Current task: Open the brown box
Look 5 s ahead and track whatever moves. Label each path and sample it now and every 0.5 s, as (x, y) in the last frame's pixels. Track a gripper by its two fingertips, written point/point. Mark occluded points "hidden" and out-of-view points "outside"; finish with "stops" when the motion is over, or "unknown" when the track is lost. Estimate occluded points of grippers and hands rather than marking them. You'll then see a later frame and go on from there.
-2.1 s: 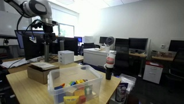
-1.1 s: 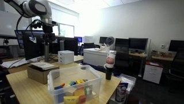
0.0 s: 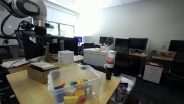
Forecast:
gripper: (44, 51)/(40, 50) (40, 56)/(36, 53) (37, 60)/(35, 56) (39, 59)/(36, 55) (38, 60)/(35, 55) (39, 62)/(36, 57) (39, 65)/(36, 61) (38, 69)/(35, 65) (37, 71)/(35, 69) (36, 71)/(36, 70) (40, 69)/(40, 68)

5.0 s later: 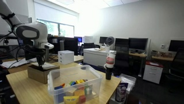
brown cardboard box: (43, 73) (45, 72) (45, 71) (45, 70) (46, 69) stops
gripper: (40, 69)/(40, 68) (43, 68)/(43, 68) (42, 68)/(42, 68) (43, 67)/(43, 67) (46, 64)/(46, 64) (46, 61)/(46, 61) (47, 58)/(47, 58) (45, 57)/(45, 57) (43, 57)/(43, 57) (41, 61)/(41, 61) (40, 64)/(40, 64)

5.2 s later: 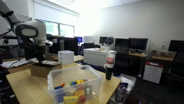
brown cardboard box: (46, 69) (46, 69) (46, 69) (48, 68) (49, 66) (50, 65) (50, 63) (50, 63) stops
gripper: (40, 65)/(40, 65) (42, 65)/(42, 65) (43, 65)/(43, 65) (45, 63)/(45, 63) (47, 59)/(47, 59) (49, 56)/(49, 56) (50, 53)/(50, 53) (52, 52)/(51, 52) (54, 53)/(53, 53) (56, 53)/(56, 53) (56, 54)/(56, 54)

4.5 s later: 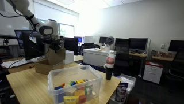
brown cardboard box: (51, 62) (51, 62) (51, 62) (52, 63) (52, 63) (52, 63) (52, 64) (52, 65) stops
gripper: (56, 53)/(56, 53) (56, 54)/(56, 54) (57, 55)/(57, 55) (57, 56)/(57, 56) (57, 58)/(57, 58) (59, 55)/(59, 55) (60, 56)/(60, 56) (61, 59)/(61, 59) (61, 61)/(61, 61) (62, 62)/(62, 62) (63, 63)/(63, 63)

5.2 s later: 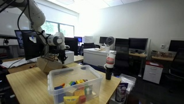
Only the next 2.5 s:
gripper: (63, 64)/(63, 64) (63, 63)/(63, 63) (60, 58)/(60, 58) (58, 51)/(57, 51) (58, 47)/(56, 47) (56, 44)/(51, 44)

